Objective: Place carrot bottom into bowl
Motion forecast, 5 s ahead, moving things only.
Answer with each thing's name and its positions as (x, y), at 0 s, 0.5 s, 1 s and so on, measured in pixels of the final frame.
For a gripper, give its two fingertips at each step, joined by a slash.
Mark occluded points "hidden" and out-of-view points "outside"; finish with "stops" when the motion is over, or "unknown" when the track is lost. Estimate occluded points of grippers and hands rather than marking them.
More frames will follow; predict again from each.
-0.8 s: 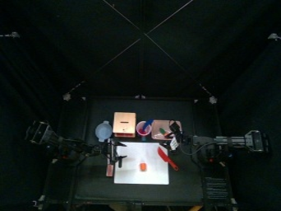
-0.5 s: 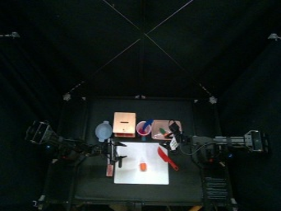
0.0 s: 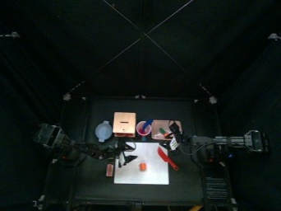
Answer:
orange carrot piece: (143, 167) (143, 167) (143, 167) (143, 167) (143, 167) (142, 168) (138, 165) (121, 149) (110, 132) (105, 130) (104, 132)
robot's left gripper: (134, 151)/(138, 158) (136, 159)/(143, 162) (141, 162)/(147, 165) (141, 163)/(147, 165) (141, 166)/(147, 168) (143, 166)/(148, 169) (133, 158)/(136, 162) (116, 138)/(118, 140) (104, 124)/(108, 125) (102, 127)/(106, 128) (102, 127)/(107, 130)

